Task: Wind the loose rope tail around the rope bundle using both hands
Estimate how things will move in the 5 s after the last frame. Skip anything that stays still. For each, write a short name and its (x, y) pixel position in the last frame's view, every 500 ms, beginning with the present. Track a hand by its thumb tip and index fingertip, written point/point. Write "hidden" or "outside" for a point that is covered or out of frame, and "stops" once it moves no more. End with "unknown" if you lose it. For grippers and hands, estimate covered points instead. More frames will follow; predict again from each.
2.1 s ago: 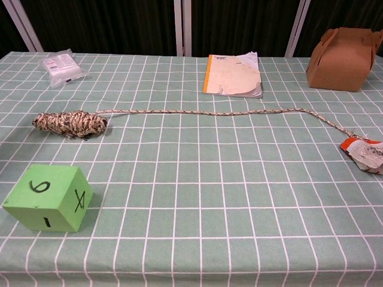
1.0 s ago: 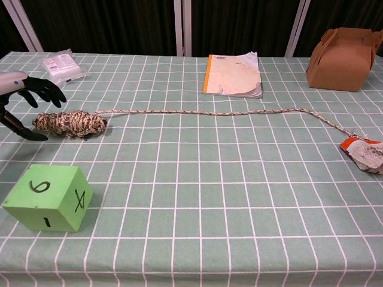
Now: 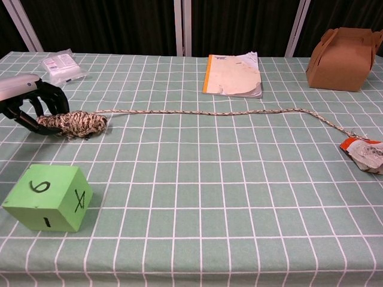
speckled rope bundle: (73, 123) (75, 120) (76, 105) (77, 85) (77, 82) (75, 83) (74, 83) (73, 85) (72, 87) (72, 89) (71, 85)
left robot hand: (61, 130)/(68, 113) (64, 127)/(68, 111) (66, 112)/(67, 95) (67, 92)/(67, 74) (67, 90)/(68, 70) (64, 91)/(66, 71) (63, 91)/(64, 72) (62, 92)/(63, 74) (61, 94)/(63, 75) (62, 96)/(64, 78) (60, 92)/(62, 74)
right robot hand: outside outside outside outside (364, 125)/(365, 109) (345, 132)/(347, 124) (339, 131)/(342, 124) (336, 132)/(338, 126) (336, 131)/(337, 127) (335, 131)/(337, 127) (334, 120)/(337, 117)

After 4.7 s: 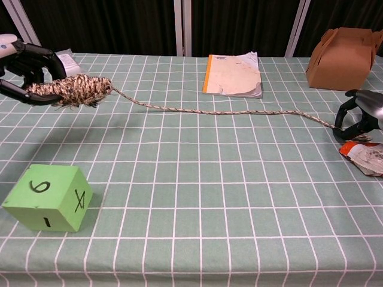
speckled rope bundle: (72, 91) (69, 80) (63, 25) (92, 18) (150, 25) (174, 36) (160, 23) (131, 3) (116, 0) (102, 0) (91, 0)
left robot hand: (63, 97)/(65, 79) (58, 87)/(59, 69) (54, 33)/(48, 11) (84, 25)/(77, 3) (142, 32)/(134, 11) (163, 45)/(158, 24) (153, 26)/(147, 15) (127, 0)/(119, 0) (109, 0)/(102, 0) (97, 0)/(89, 0) (86, 0)/(78, 0)
right robot hand: (333, 130)/(337, 126) (334, 112)/(337, 109) (320, 71)/(323, 68) (267, 51)/(271, 47) (187, 0)/(189, 0) (162, 0)/(166, 0) (173, 0)/(177, 0) (198, 2)/(201, 1) (227, 27)/(230, 23) (263, 60)/(266, 55) (270, 80)/(272, 75)

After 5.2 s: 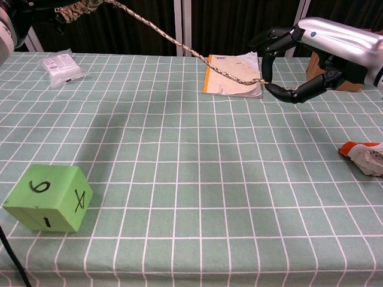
speckled rope bundle: (89, 0) (88, 12) (119, 34) (148, 44) (155, 27) (155, 22) (159, 26) (129, 14) (112, 9) (117, 11) (130, 20)
left robot hand: (82, 0)/(75, 0) (86, 15)/(77, 0) (113, 44)/(102, 23) (141, 51)/(133, 28) (144, 39)/(134, 17) (141, 31)/(131, 9) (142, 40)/(138, 12) (116, 11)/(111, 0) (105, 2)/(100, 0) (110, 7)/(101, 0) (118, 20)/(107, 6)
right robot hand: (265, 85)/(267, 81) (266, 77)/(267, 72) (242, 35)/(242, 29) (133, 12)/(135, 6) (75, 0)/(79, 0) (108, 0)/(112, 0) (162, 0)/(166, 0) (202, 5)/(206, 4) (244, 24)/(248, 19) (271, 50)/(273, 45) (251, 39)/(253, 33)

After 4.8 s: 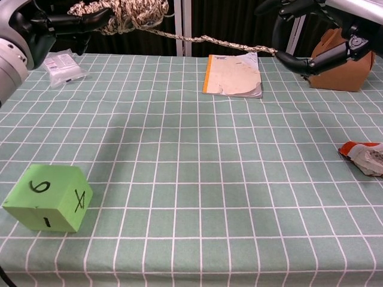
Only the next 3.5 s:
speckled rope bundle: (124, 13) (138, 30) (150, 38) (165, 35) (166, 20) (148, 13) (135, 8) (135, 8)
left robot hand: (112, 12)/(99, 0) (127, 32)/(118, 15) (139, 40)/(130, 21) (146, 36)/(143, 17) (135, 16)/(133, 0) (122, 4)/(123, 0) (113, 0)/(116, 0) (114, 0)/(117, 0)
right robot hand: (276, 54)/(277, 48) (215, 16)/(216, 11) (158, 2)/(160, 1) (159, 0)/(162, 0) (180, 0)/(183, 0) (190, 9)/(193, 6) (196, 29)/(199, 24) (197, 42)/(200, 37)

